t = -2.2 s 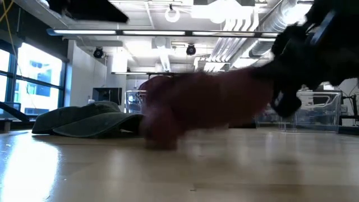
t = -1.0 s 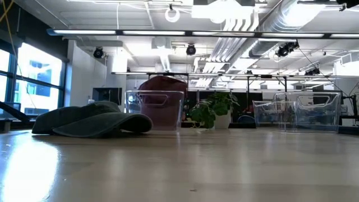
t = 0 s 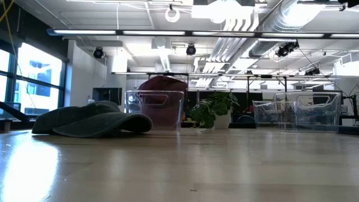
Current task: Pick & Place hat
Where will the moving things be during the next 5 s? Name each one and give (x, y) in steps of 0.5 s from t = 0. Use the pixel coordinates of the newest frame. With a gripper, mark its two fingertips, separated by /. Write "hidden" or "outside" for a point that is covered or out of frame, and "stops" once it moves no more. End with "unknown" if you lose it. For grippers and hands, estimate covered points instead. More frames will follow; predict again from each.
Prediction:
maroon cap: hidden hidden hidden hidden hidden hidden hidden hidden (129, 3) (129, 4) (121, 3)

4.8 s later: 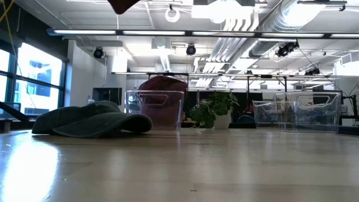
maroon cap: (122, 3) (119, 2) hidden (132, 8) (148, 42) (153, 66) (159, 80) (160, 85) (161, 90) stops
small black case: hidden hidden hidden (271, 24) (268, 44) (269, 45) (269, 45) (268, 47) stops
robot's left gripper: outside outside outside outside (154, 21)/(154, 21) (156, 54)/(156, 54) (160, 73)/(160, 73) (167, 77)/(167, 77) (169, 84)/(168, 85) (172, 81)/(167, 85) (159, 66)/(158, 68)
robot's right gripper: outside outside outside (226, 9)/(224, 16) (223, 45)/(222, 51) (224, 54)/(224, 57) (225, 52)/(224, 56) (228, 51)/(225, 57) (228, 51)/(225, 57) (230, 50)/(226, 56) (231, 49)/(227, 56)

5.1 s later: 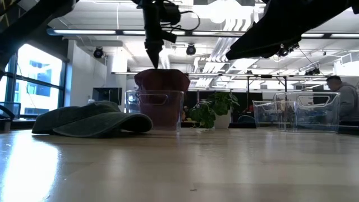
dark green cap: (93, 120) (93, 120) (93, 120) (93, 120) (93, 120) (91, 120) (87, 110) (110, 70) (160, 29) hidden (138, 5)
small black case: (268, 49) (270, 49) (265, 49) (239, 35) (212, 75) (186, 119) (161, 118) (212, 89) (288, 68) (288, 126) (270, 132)
clear plastic bin: (154, 111) (154, 111) (154, 111) (154, 111) (154, 111) (154, 111) (156, 110) (167, 110) stops
robot's left gripper: (155, 66)/(155, 68) (148, 30)/(149, 30) (114, 27)/(114, 27) (101, 52)/(101, 52) (53, 44)/(53, 43) (9, 43)/(9, 43) (9, 46)/(8, 46) outside outside outside outside
robot's right gripper: (232, 50)/(227, 56) (234, 47)/(229, 55) (228, 36)/(222, 48) (197, 5)/(193, 22) (142, 96)/(139, 82) (143, 130)/(134, 112) (110, 120)/(109, 108) (133, 65)/(133, 63) outside outside outside

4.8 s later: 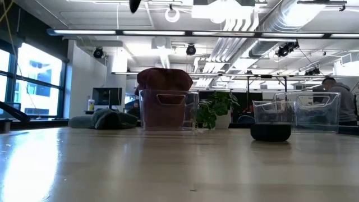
dark green cap: (135, 4) (143, 6) (140, 6) (146, 7) (139, 6) (162, 14) (187, 46) (154, 104) (145, 116) (149, 119) (150, 120)
robot's left gripper: outside outside outside outside outside outside (119, 61)/(119, 61) (94, 45)/(94, 45) (84, 31)/(84, 31) (55, 94)/(54, 92) (83, 115)/(85, 94)
robot's right gripper: outside outside outside outside outside outside (219, 21)/(219, 21) (186, 107)/(186, 106) (184, 88)/(175, 84) (230, 38)/(207, 56) (243, 60)/(216, 76)

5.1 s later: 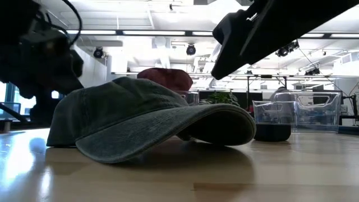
dark green cap: (150, 120) (205, 120) (213, 124) (220, 127) (243, 122) (275, 107) (216, 98) (249, 51) (267, 63) (269, 77) (269, 89)
robot's left gripper: (85, 123)/(89, 102) (131, 98)/(129, 70) (138, 95)/(132, 69) (126, 104)/(118, 80) (106, 122)/(101, 107) (105, 123)/(100, 109) (99, 98)/(96, 91) (108, 64)/(104, 57) (116, 49)/(112, 43) (114, 54)/(113, 55) (113, 54)/(113, 57)
robot's right gripper: (248, 58)/(218, 75) outside/(234, 29) (199, 35)/(190, 62) (179, 78)/(167, 111) (206, 59)/(178, 107) (219, 76)/(215, 79) (197, 34)/(197, 34) (250, 6)/(250, 6) (267, 30)/(267, 30) (258, 60)/(257, 60) (256, 86)/(255, 85)

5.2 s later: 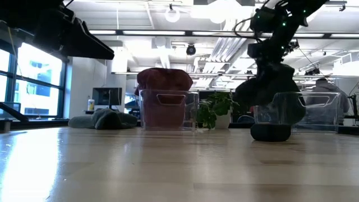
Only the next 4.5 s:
clear plastic bin: (297, 113) (297, 113) (297, 113) (297, 113) (296, 113) (292, 113) (289, 113) stops
robot's left gripper: (113, 53)/(113, 56) (114, 51)/(114, 54) (118, 53)/(118, 56) (121, 59)/(120, 60) (119, 62)/(118, 63) (117, 65)/(116, 67) (117, 65)/(117, 66) (118, 63)/(118, 64) (118, 62)/(119, 63) (107, 50)/(110, 49)
robot's right gripper: (258, 85)/(257, 83) (260, 74)/(261, 73) (236, 84)/(242, 81) (247, 90)/(249, 87) (274, 68)/(273, 68) (263, 75)/(262, 75) (253, 77)/(251, 75) (260, 79)/(255, 75) (259, 62)/(255, 55) (224, 45)/(226, 48)

